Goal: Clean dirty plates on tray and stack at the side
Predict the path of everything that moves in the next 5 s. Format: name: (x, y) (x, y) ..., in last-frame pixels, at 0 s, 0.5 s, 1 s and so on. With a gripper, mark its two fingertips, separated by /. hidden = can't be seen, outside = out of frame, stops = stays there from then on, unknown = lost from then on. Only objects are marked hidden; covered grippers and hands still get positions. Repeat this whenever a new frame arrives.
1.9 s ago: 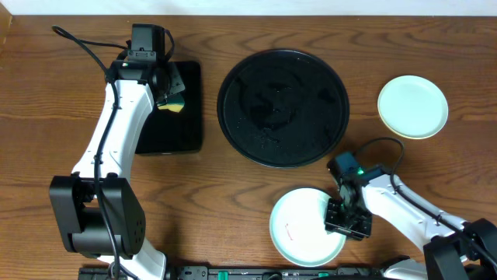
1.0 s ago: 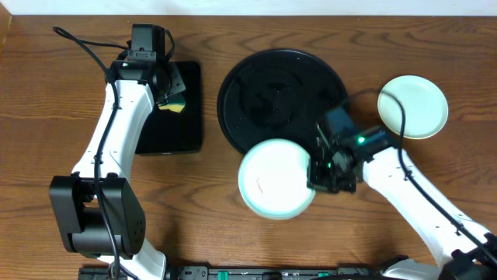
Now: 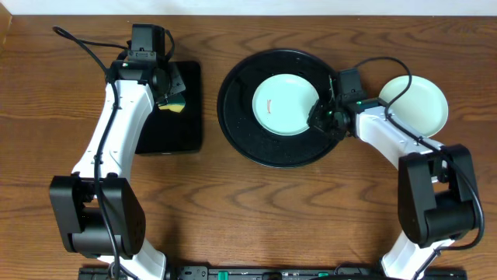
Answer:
green and yellow sponge: (170, 94) (175, 93) (233, 91) (256, 88) (276, 96) (277, 99) (278, 101) (283, 104) (282, 104) (261, 79) (248, 71)
robot's left gripper: (164, 87)/(167, 86) (173, 85)/(176, 84) (232, 85)/(235, 84) (256, 84)/(259, 84) (274, 92)/(276, 91) (274, 99)/(279, 98) (268, 100)/(285, 98) (276, 102)/(286, 102) (274, 101)/(279, 101) (247, 92)/(252, 93) (241, 80)/(244, 80)
robot's right gripper: (308, 121)/(315, 125) (318, 93)/(331, 96) (320, 95)/(335, 98) (308, 102)/(321, 104) (314, 107)/(318, 108) (315, 108)/(315, 108) (314, 109)/(314, 109) (314, 109)/(314, 109) (313, 109)/(313, 109) (312, 110)/(312, 110) (309, 111)/(309, 111)

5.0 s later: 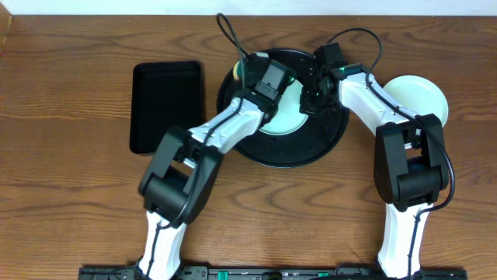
pale green plate: (277, 105) (277, 105) (278, 105) (278, 106) (283, 90) (294, 51) (314, 56) (336, 71) (394, 86) (406, 98) (413, 106)
green and yellow sponge: (248, 71) (279, 91) (249, 76) (218, 60) (188, 61) (156, 87) (151, 92) stops
robot's left gripper: (241, 80)/(244, 80) (272, 87)/(276, 87) (252, 91)/(256, 91) (222, 77)/(225, 77) (160, 77)/(164, 75) (137, 87)/(140, 85) (138, 87)/(141, 85) (142, 90)/(145, 88) stops
robot's right gripper: (309, 111)/(309, 111) (309, 111)/(309, 111) (309, 112)/(309, 112) (308, 113)/(308, 113) (326, 81)/(326, 81) (329, 37)/(329, 37) (326, 22)/(326, 22) (365, 72)/(365, 72) (456, 118)/(456, 118) (437, 120)/(447, 135) (381, 79)/(406, 93)

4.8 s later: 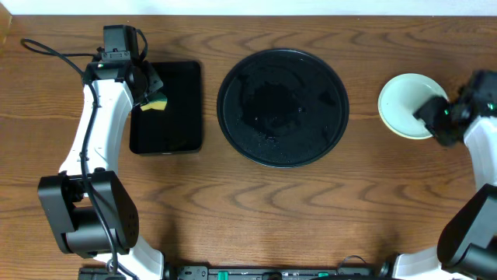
green and yellow sponge: (153, 93) (153, 93) (153, 93) (153, 93) (153, 93) (155, 98) (158, 103) (161, 108) stops
robot's left gripper: (142, 90)/(145, 88) (142, 90)/(145, 88) (142, 90)/(145, 88) (142, 90)/(145, 88) (142, 90)/(145, 88) (142, 90)/(145, 88) (155, 89)/(159, 87) (155, 98)/(170, 91) (137, 86)/(160, 76) (139, 113)/(168, 98) (139, 113)/(169, 98)
robot's right gripper: (414, 107)/(431, 123) (329, 93)/(342, 96) (315, 133)/(315, 133) (318, 154)/(318, 154) (324, 162)/(324, 162) (325, 150)/(326, 151) (341, 136)/(342, 136) (346, 139)/(347, 139) (354, 152)/(358, 153) (346, 198)/(388, 204) (349, 199)/(390, 211)

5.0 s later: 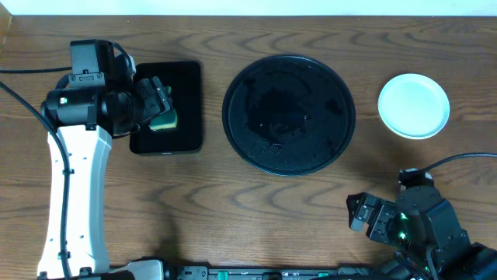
robot's left gripper: (139, 113)/(169, 98) (140, 112)/(169, 98) (140, 113)/(169, 98) (140, 113)/(169, 98) (140, 113)/(169, 98) (140, 113)/(169, 98) (140, 113)/(169, 98) (137, 141)/(169, 127) (157, 153)/(187, 145) (156, 153)/(186, 149) (153, 157)/(184, 157)
robot's right gripper: (349, 199)/(390, 211) (351, 180)/(389, 190) (357, 166)/(393, 162) (361, 160)/(398, 158) (366, 160)/(409, 157) (375, 158)/(419, 160) stops

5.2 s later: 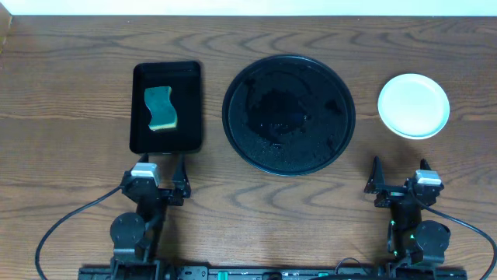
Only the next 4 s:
robot's left gripper: (147, 154)/(180, 155) (136, 156)/(170, 154) (138, 160)/(172, 158) stops

